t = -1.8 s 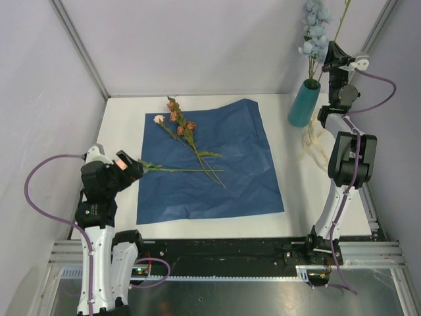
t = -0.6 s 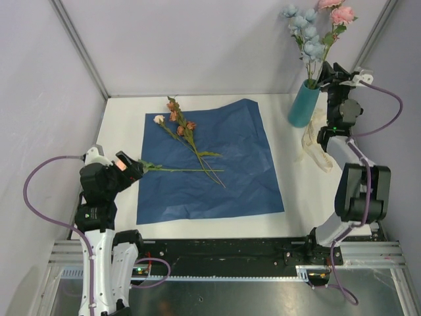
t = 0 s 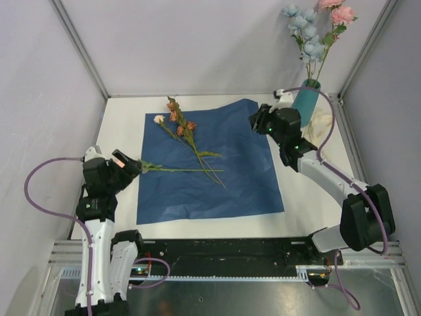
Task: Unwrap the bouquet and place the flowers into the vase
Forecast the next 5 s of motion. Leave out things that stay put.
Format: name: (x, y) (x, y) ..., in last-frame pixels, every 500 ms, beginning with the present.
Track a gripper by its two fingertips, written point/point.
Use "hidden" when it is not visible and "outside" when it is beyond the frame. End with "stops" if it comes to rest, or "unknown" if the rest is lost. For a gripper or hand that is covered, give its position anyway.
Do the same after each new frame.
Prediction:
peach rose stem: (158, 169) (158, 169) (158, 169) (156, 166) (152, 159) (152, 152) (165, 143) (174, 141) (207, 114) (272, 67) (323, 36)
robot's left gripper: (126, 176)/(140, 163) (139, 181)/(145, 165) (145, 176)/(149, 162) (147, 174)/(149, 167) (144, 160)/(144, 160) (149, 147)/(149, 147) (172, 147)/(172, 147) (181, 152)/(181, 152) (174, 152)/(191, 149) (154, 155)/(174, 157) (132, 162)/(154, 163)
robot's right gripper: (250, 116)/(257, 116) (234, 146)/(240, 145) (235, 149)/(241, 148) (232, 149)/(238, 148) (232, 150)/(237, 149) (214, 157)/(221, 154) (190, 177)/(195, 174) (184, 177)/(186, 176) (190, 167)/(190, 167) (259, 96)/(259, 96) (314, 44)/(314, 44)

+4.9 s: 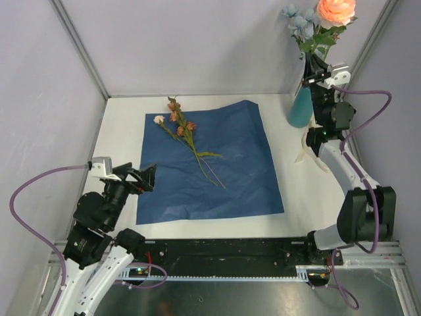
rust-brown rose stem: (188, 135) (188, 135) (188, 135) (188, 135) (188, 135) (188, 135) (188, 135) (188, 135) (188, 134) (191, 125) (217, 129)
robot's left gripper: (132, 162)/(155, 163) (131, 163)/(154, 163) (133, 163)/(156, 164) (133, 164)/(156, 164) (135, 162)/(158, 160) (169, 144)/(185, 140) (188, 148)/(198, 144) (189, 146)/(196, 144) (192, 147)/(192, 147) (191, 136)/(191, 136) (222, 145)/(222, 145)
robot's right gripper: (310, 49)/(310, 49) (323, 28)/(323, 28) (319, 49)/(319, 49) (315, 68)/(325, 68) (299, 83)/(309, 84) (278, 136)/(286, 136) (282, 147)/(289, 146) (282, 148)/(289, 147) (282, 148)/(289, 147) (275, 149)/(282, 149) (249, 144)/(257, 144)

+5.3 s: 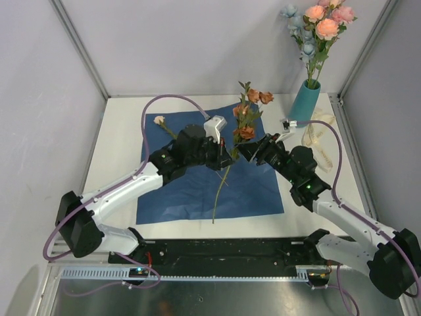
rust-brown rose stem: (240, 137) (238, 138) (236, 137) (264, 108) (313, 57) (346, 32) (337, 38) (327, 44) (329, 51) (332, 58) (334, 55)
robot's left gripper: (234, 161)/(234, 161) (232, 163)/(232, 163) (231, 163)/(231, 163) (217, 157)/(234, 166) (171, 162)/(193, 171) (137, 168)/(163, 172) (137, 168)/(163, 172) (139, 163)/(165, 165) (148, 142)/(173, 135) (161, 130)/(174, 117) (171, 137)/(177, 131)
robot's right gripper: (235, 144)/(242, 143) (233, 145)/(239, 146) (230, 146)/(231, 146) (235, 135)/(235, 135) (295, 76)/(295, 76) (337, 41)/(337, 41) (334, 34)/(334, 34) (319, 64)/(322, 64) (318, 82)/(334, 83) (303, 118)/(318, 121) (285, 138)/(299, 137)

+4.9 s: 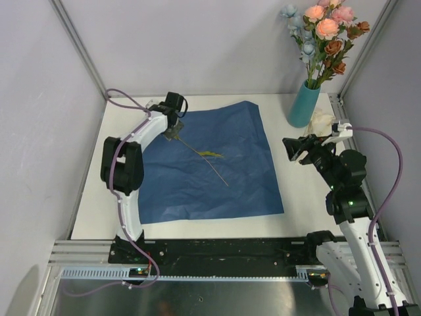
single cream rose: (191, 147) (191, 147) (191, 147) (188, 145) (187, 146) (207, 156) (217, 158) (221, 150) (263, 113) (327, 64) (359, 40)
robot's left gripper: (171, 137)/(177, 131) (173, 139)/(178, 134) (171, 140)/(175, 136) (174, 137)/(174, 137) (170, 122)/(170, 122) (205, 136)/(205, 136) (217, 141)/(217, 141) (220, 136)/(220, 136) (201, 140)/(219, 142) (159, 153)/(182, 160) (148, 157)/(173, 163)
robot's right gripper: (285, 138)/(299, 137) (289, 138)/(304, 137) (290, 138)/(305, 137) (291, 138)/(307, 137) (275, 139)/(288, 139) (230, 151)/(238, 149) (217, 157)/(222, 155) (216, 159)/(216, 159) (246, 129)/(246, 129) (320, 74)/(320, 74) (345, 53)/(345, 53)

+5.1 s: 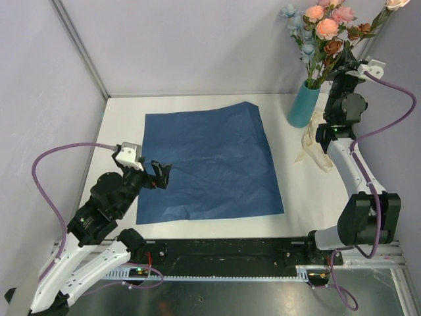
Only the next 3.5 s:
single cream rose: (362, 37) (360, 38) (343, 44) (316, 54) (293, 63) (296, 59) stops
robot's right gripper: (348, 48)/(348, 48) (352, 45)/(352, 45) (337, 59)/(337, 59) (310, 69)/(310, 69) (303, 74)/(316, 77) (304, 74)/(325, 77) (274, 142)/(296, 142) (279, 166)/(299, 166)

